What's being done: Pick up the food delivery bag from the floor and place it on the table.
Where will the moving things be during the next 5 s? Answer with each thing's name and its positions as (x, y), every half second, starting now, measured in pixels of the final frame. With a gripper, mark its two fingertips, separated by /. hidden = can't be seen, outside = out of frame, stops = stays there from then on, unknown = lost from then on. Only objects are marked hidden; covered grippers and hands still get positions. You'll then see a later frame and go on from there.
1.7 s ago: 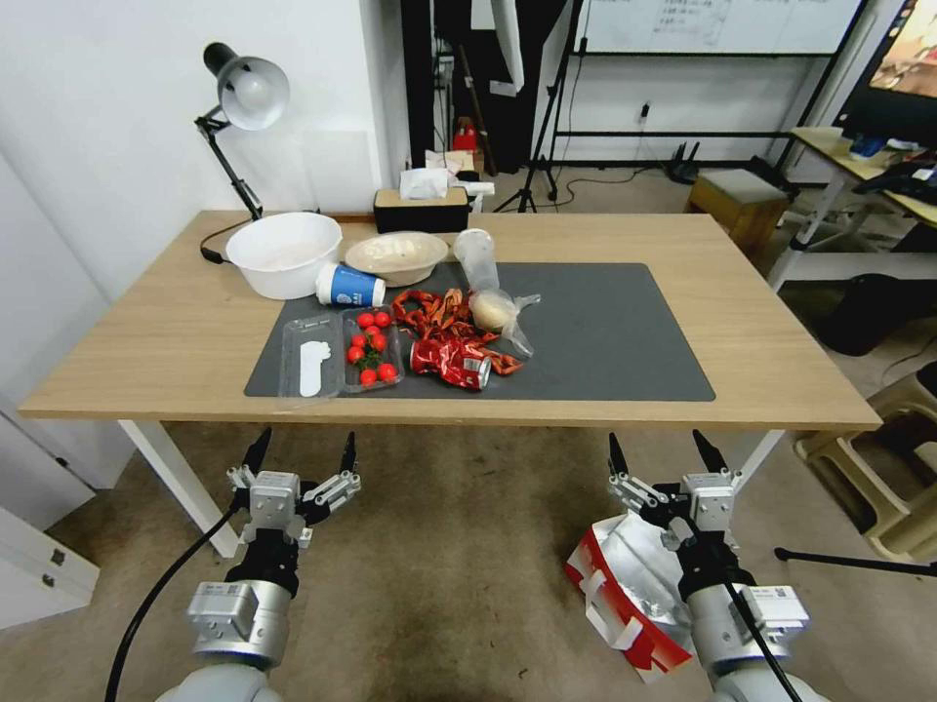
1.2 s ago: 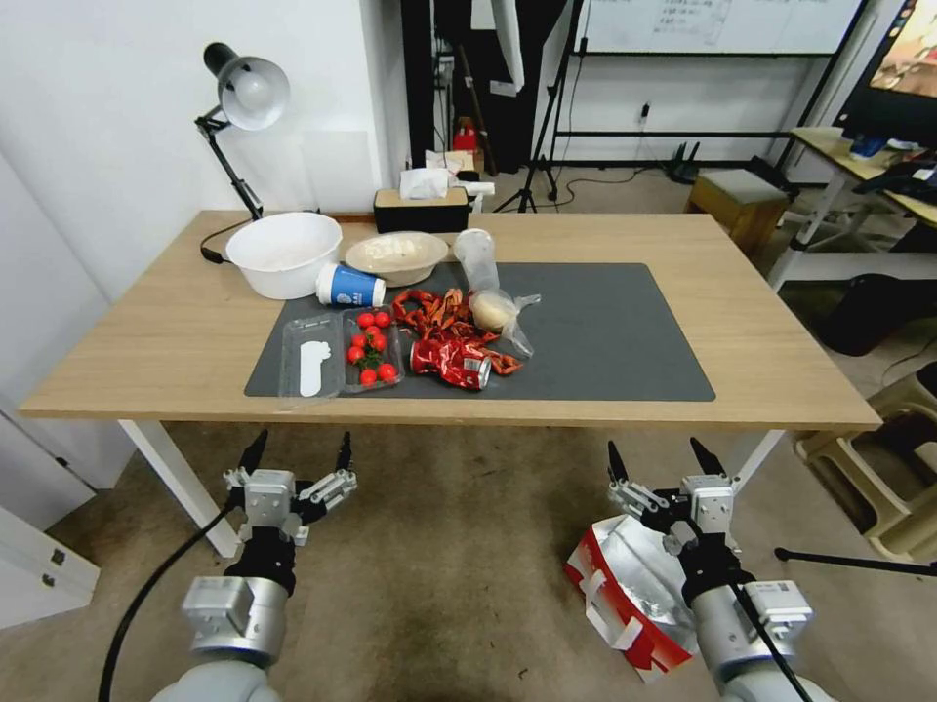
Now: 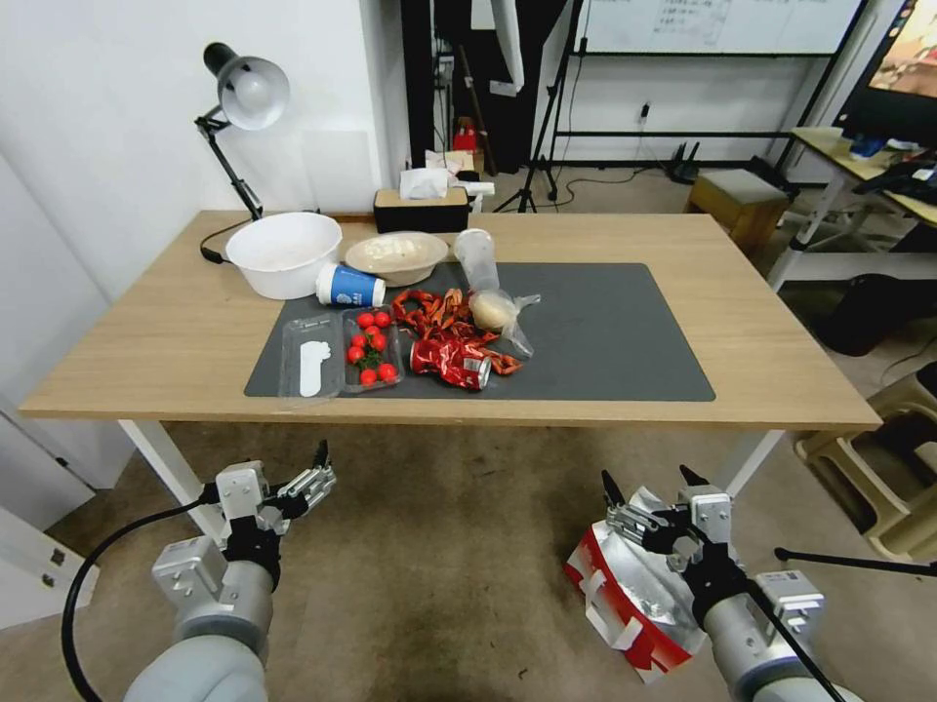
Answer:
red and white delivery bag: (653, 589) (657, 586) (660, 582) (663, 578) (667, 574) (671, 570) (674, 567) (680, 561) (684, 557) (687, 552) (691, 548)
robot's right gripper: (681, 469)/(606, 474) (681, 469)/(606, 473) (680, 472)/(606, 476) (679, 475)/(604, 480) (674, 480)/(601, 486) stops

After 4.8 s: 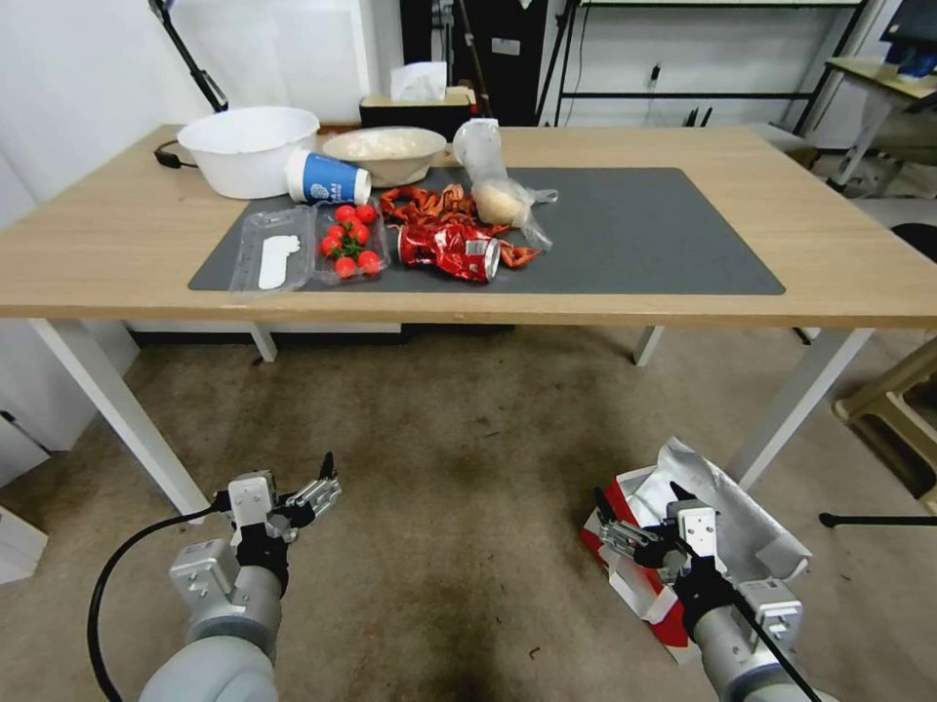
red and white delivery bag: (690, 550) (694, 546) (698, 541) (703, 537) (707, 532) (713, 528) (718, 523) (724, 517) stops
robot's right gripper: (671, 485)/(599, 491) (670, 487)/(598, 492) (675, 483)/(602, 489) (675, 482)/(602, 488) (675, 484)/(602, 489) (676, 485)/(603, 491) (675, 486)/(602, 492) (676, 487)/(603, 493) (675, 489)/(602, 494) (676, 484)/(604, 490) (714, 432)/(645, 446)

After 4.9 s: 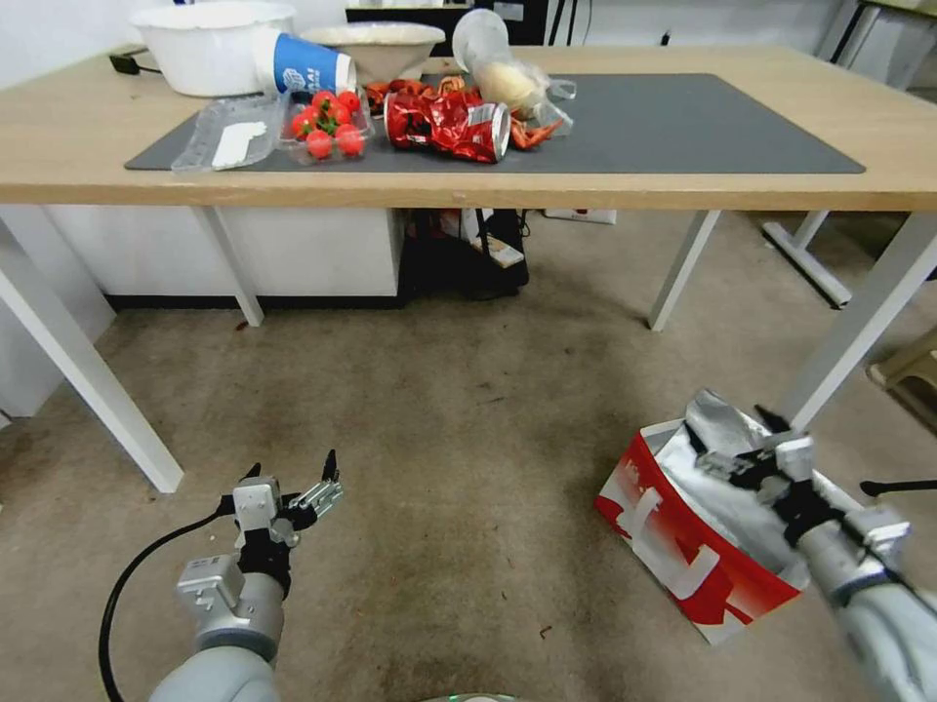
red and white delivery bag: (726, 515) (726, 515) (726, 515) (726, 515) (726, 515) (725, 516) (710, 515) (691, 526) (672, 541) (655, 553) (651, 553)
robot's left gripper: (264, 472)/(336, 458) (262, 464)/(334, 451) (260, 466)/(332, 452) (258, 470)/(330, 456) (254, 473)/(326, 458) (253, 474)/(324, 458) (249, 473)/(321, 456) (247, 468)/(320, 451) (242, 466)/(316, 448) stops
robot's right gripper: (688, 449)/(618, 462) (780, 387)/(714, 403) (780, 384)/(721, 403) (754, 385)/(705, 410) (732, 407)/(704, 424) (717, 412)/(713, 415) (691, 412)/(691, 412) (657, 425)/(657, 425) (653, 417)/(653, 417) (687, 411)/(688, 411) (697, 417)/(697, 417)

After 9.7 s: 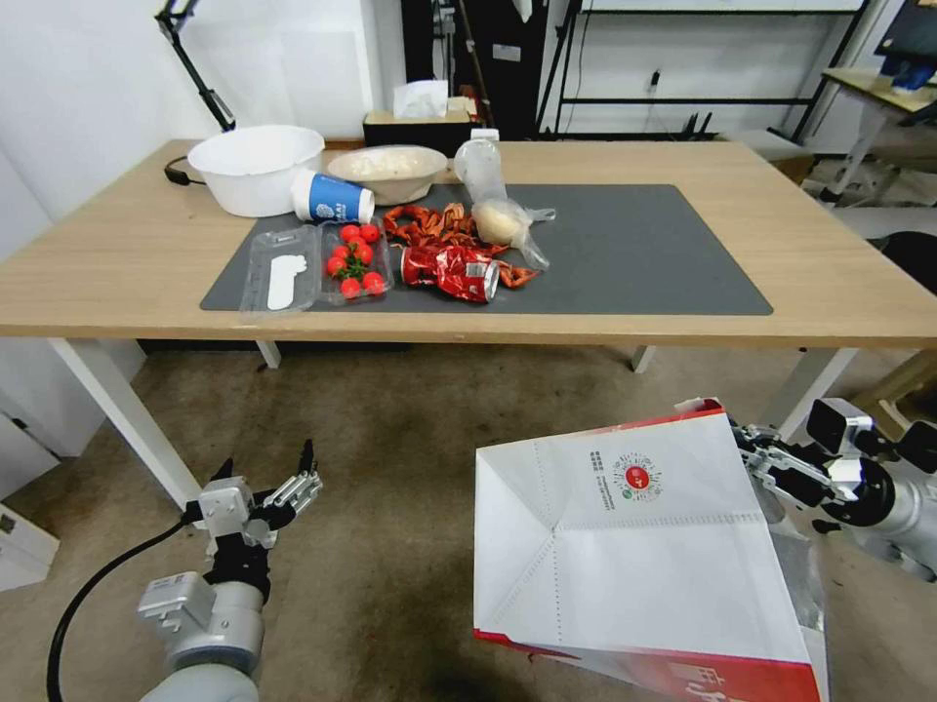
red and white delivery bag: (651, 560) (650, 560) (649, 560) (649, 560) (649, 560) (649, 560) (649, 560) (647, 558) (646, 557) (646, 556) (652, 528)

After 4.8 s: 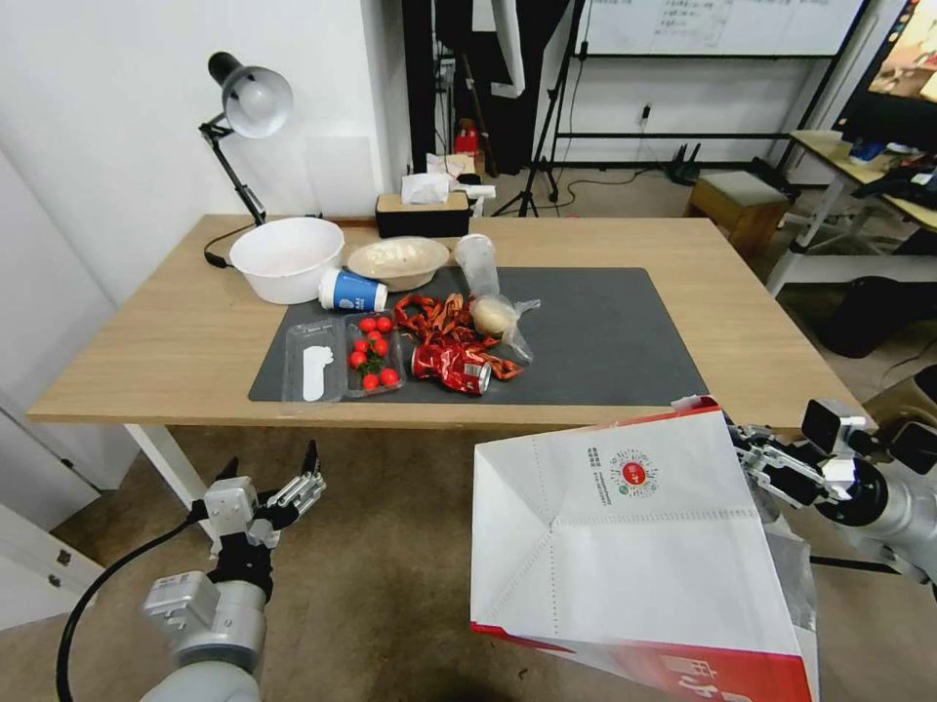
red and white delivery bag: (646, 556) (661, 485) (676, 415) (702, 332) (726, 278) (749, 271) (755, 275) (750, 270) (744, 265) (723, 266) (735, 271)
robot's left gripper: (241, 458)/(315, 441) (239, 460)/(314, 443) (240, 461)/(314, 443) (239, 462)/(313, 444) (240, 463)/(314, 445) (245, 466)/(319, 448) (245, 469)/(319, 452) (249, 472)/(323, 456) stops
robot's right gripper: (693, 428)/(693, 428) (702, 405)/(703, 405) (753, 274)/(753, 275) (792, 155)/(792, 155) (814, 85)/(814, 85) (833, 104)/(833, 104) (795, 145)/(795, 145) (788, 153)/(788, 153) (793, 151)/(791, 146) (793, 150)/(779, 131) (788, 158)/(761, 138)

